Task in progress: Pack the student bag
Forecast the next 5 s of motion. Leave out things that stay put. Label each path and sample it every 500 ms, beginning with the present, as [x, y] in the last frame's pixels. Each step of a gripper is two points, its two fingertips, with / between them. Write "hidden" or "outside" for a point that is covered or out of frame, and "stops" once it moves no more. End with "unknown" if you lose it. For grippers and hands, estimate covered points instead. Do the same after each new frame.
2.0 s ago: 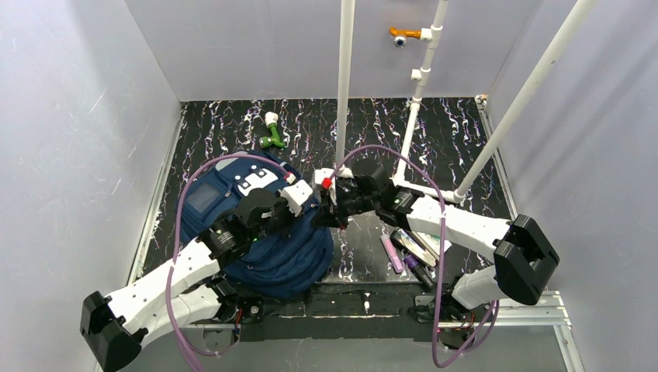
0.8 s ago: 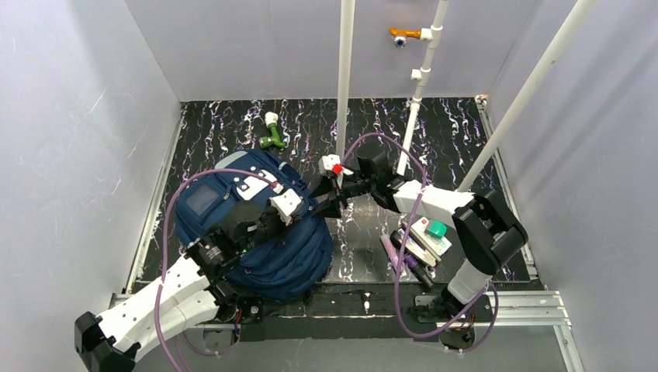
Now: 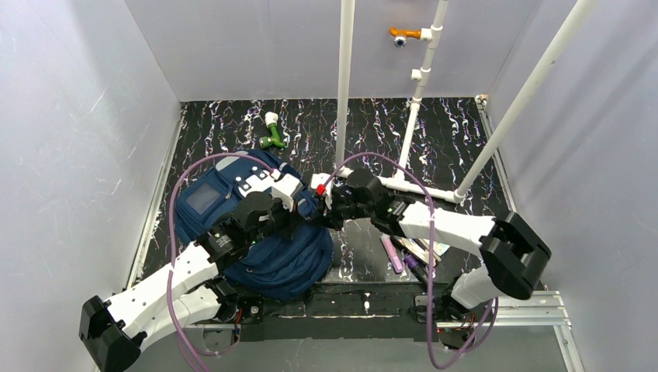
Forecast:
navy blue backpack: [255, 224] [256, 219] [258, 218] [258, 218] [258, 219] [258, 220] [260, 217] [261, 210] stops
left gripper: [295, 226]/[299, 220] [296, 210]/[301, 204] [302, 199]/[304, 191] [306, 189]/[312, 186] [306, 195]/[312, 191] [306, 201]/[312, 197] [301, 190]/[307, 187] [291, 168]/[296, 166] [288, 171]/[293, 169] [294, 187]/[301, 184] [299, 203]/[309, 199]
right gripper: [311, 220]/[311, 215] [314, 207]/[315, 201] [312, 209]/[313, 204] [305, 209]/[307, 205] [304, 209]/[306, 205] [304, 210]/[306, 205] [300, 213]/[302, 209] [282, 235]/[283, 229] [258, 244]/[259, 239] [272, 243]/[273, 238] [285, 242]/[286, 237]

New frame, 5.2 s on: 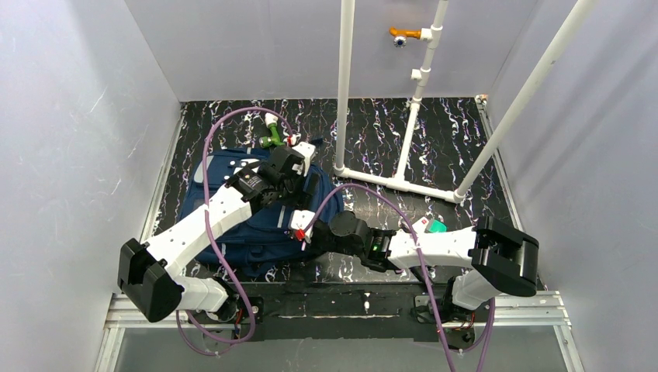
left gripper: [301, 209]/[311, 204] [294, 204]/[299, 202] [285, 198]/[290, 195] [280, 192]/[284, 189] [281, 188]/[285, 185] [287, 191]/[292, 188] [288, 191]/[292, 188] [284, 195]/[289, 192] [274, 207]/[278, 204] stops
right gripper: [290, 242]/[291, 236] [286, 240]/[287, 235] [273, 240]/[274, 235] [266, 236]/[267, 231] [267, 232]/[270, 227] [273, 239]/[275, 233] [274, 251]/[272, 243] [318, 258]/[306, 247] [375, 233]/[360, 229] [392, 242]/[374, 243] [404, 243]/[386, 247]

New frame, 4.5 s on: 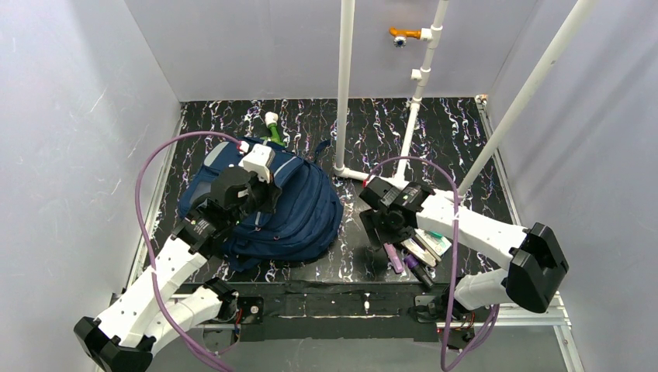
small white box: [431, 237] [431, 237] [431, 237] [431, 237] [429, 236] [420, 230] [411, 224] [405, 221] stops
beige and black stapler: [413, 248] [413, 248] [413, 248] [413, 248] [411, 246] [400, 238] [390, 230] [383, 225] stops
small teal block: [437, 229] [437, 229] [437, 229] [437, 229] [435, 228] [426, 223] [417, 219] [410, 216] [405, 215] [414, 213] [428, 210]
right gripper: [392, 245]/[373, 246] [405, 243]/[387, 247] [413, 241]/[396, 247] [409, 237]/[394, 246] [406, 235]/[394, 245] [400, 230]/[385, 241] [393, 225]/[377, 237] [395, 221]/[378, 230] [410, 218]/[392, 220] [419, 216]/[401, 214] [422, 214]/[404, 212]

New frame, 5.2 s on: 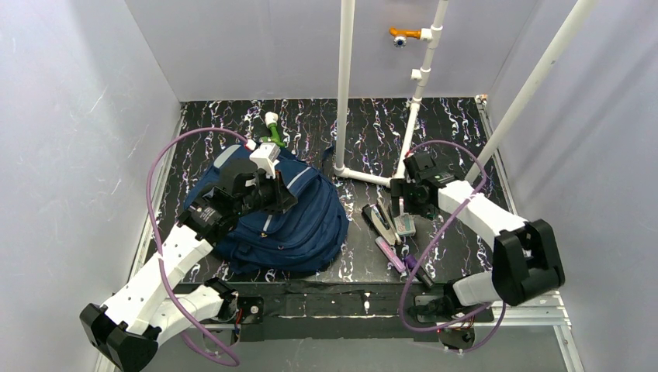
small white box: [403, 218] [405, 215] [380, 205] [330, 200] [301, 202] [296, 200] hidden hidden hidden hidden hidden
left gripper: [285, 211]/[289, 208] [284, 210]/[288, 207] [283, 209]/[287, 206] [284, 204]/[288, 200] [291, 197]/[294, 193] stops
right gripper: [413, 214]/[395, 215] [415, 213]/[397, 214] [383, 205]/[376, 197] [327, 199]/[334, 182] [302, 199]/[312, 184] [297, 198]/[307, 182] [295, 211]/[303, 192] [294, 213]/[301, 194] [304, 215]/[308, 199] [349, 223]/[342, 215] [388, 229]/[369, 227]

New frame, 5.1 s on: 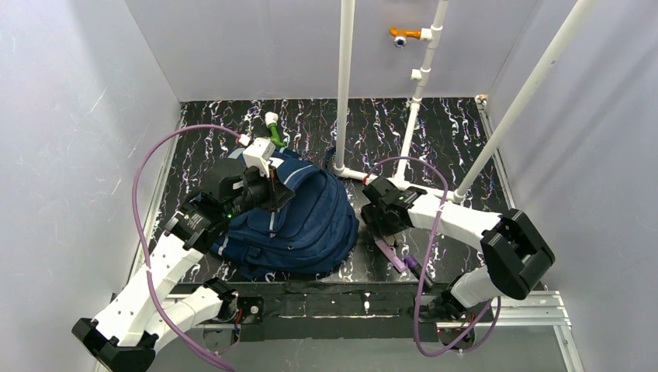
beige and black stapler: [380, 224] [380, 224] [383, 226] [394, 231] [404, 235] [409, 235] [409, 235] [408, 235] [407, 232] [387, 204] [354, 194]
pink highlighter: [391, 255] [391, 255] [389, 256] [395, 261] stops
left gripper: [290, 198]/[293, 194] [290, 198]/[293, 194] [291, 198]/[294, 194] [294, 197]/[297, 193] [297, 195]/[300, 191] [300, 197]/[303, 193] stops
right gripper: [389, 229]/[368, 226] [390, 228]/[366, 228] [385, 228]/[370, 228] [370, 217]/[357, 214] [364, 209]/[350, 203] [420, 233]/[400, 216] [421, 237]/[399, 221] [416, 235]/[397, 222] [413, 232]/[402, 221] [393, 206]/[382, 196] [363, 194]/[351, 182]

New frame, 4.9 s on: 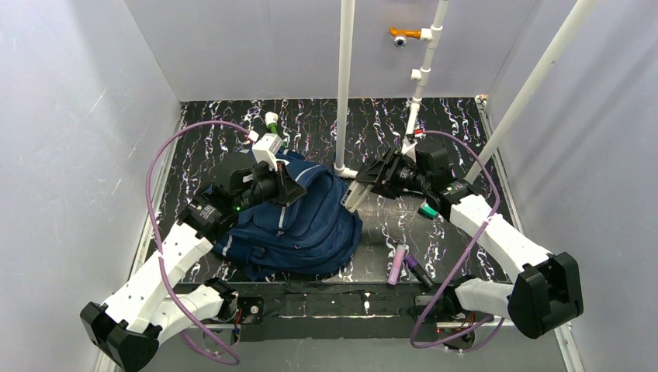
beige and black stapler: [360, 191] [318, 209] [314, 202] [314, 204] [315, 203] [316, 202] [316, 202] [316, 202] [313, 204] hidden hidden
small teal block: [429, 210] hidden hidden hidden hidden [429, 210] [427, 210] [412, 208] [349, 208] hidden [293, 227]
left gripper: [302, 195]/[305, 191] [302, 194]/[305, 190] [302, 194]/[305, 190] [302, 195]/[305, 191] [304, 199]/[307, 195] [306, 201]/[309, 197] [306, 201]/[309, 197] [306, 201]/[309, 197] [298, 198]/[301, 194] [291, 198]/[294, 194] [289, 198]/[292, 194]
right gripper: [369, 192]/[357, 180] [328, 206]/[315, 197] [323, 201]/[312, 191] [332, 204]/[313, 189] [398, 224]/[378, 220] [431, 212]/[410, 200] [432, 212]/[414, 205] [416, 212]/[401, 207] [347, 213]/[334, 206] [304, 235]/[291, 229] [304, 235]/[286, 225]

